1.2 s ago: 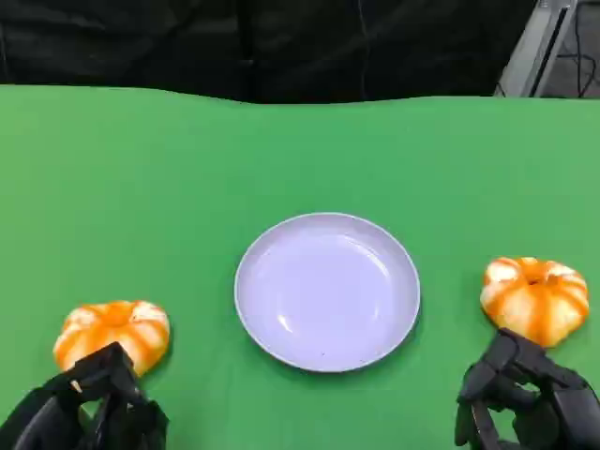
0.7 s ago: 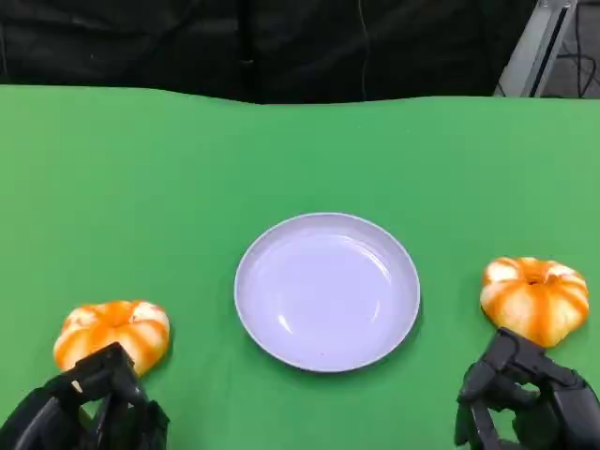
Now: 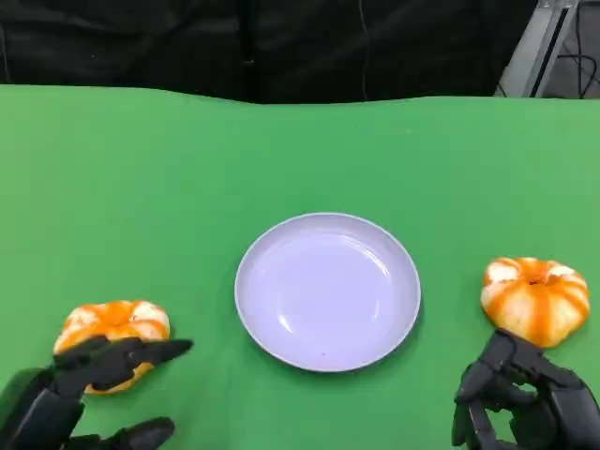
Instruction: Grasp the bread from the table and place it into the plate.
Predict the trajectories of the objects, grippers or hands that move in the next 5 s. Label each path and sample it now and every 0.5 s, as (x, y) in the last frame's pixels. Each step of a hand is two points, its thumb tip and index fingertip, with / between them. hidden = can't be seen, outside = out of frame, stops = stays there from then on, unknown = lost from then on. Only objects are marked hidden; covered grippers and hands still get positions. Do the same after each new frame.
orange-striped bread roll: (112, 345) (112, 345) (112, 345) (113, 345) (114, 341) (123, 319) (159, 276) (206, 238) (256, 237) (324, 243) (329, 256)
left robot hand: (172, 426)/(192, 344) (119, 390)/(132, 269) (142, 406)/(145, 297) (142, 409)/(143, 307) (135, 384)/(142, 308) (142, 359)/(146, 302) (178, 319)/(177, 264) (221, 280)/(224, 227) (265, 277)/(273, 225) (328, 281)/(343, 231) (333, 295)/(348, 243)

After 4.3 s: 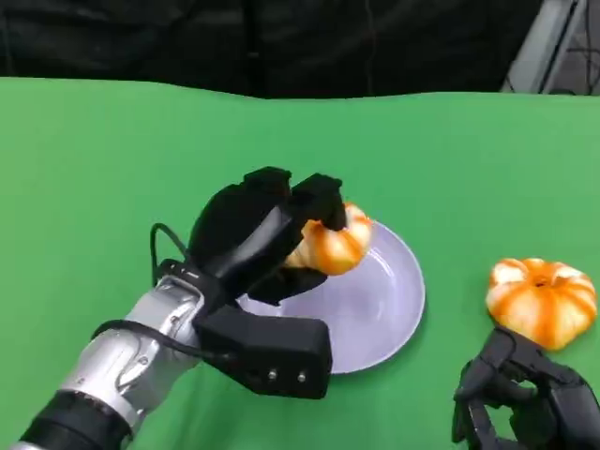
orange-striped bread roll: (322, 238) (327, 251) (331, 263) (333, 268) (335, 277) (336, 290) (337, 295) stops
left robot hand: (326, 276)/(340, 226) (331, 289)/(346, 238) (336, 303)/(351, 251) (337, 308)/(353, 256) (331, 317)/(357, 260) (322, 332)/(352, 248) (322, 329)/(348, 233) (316, 306)/(334, 232) (226, 353)/(244, 320) (150, 395)/(139, 395) (127, 406)/(115, 409)

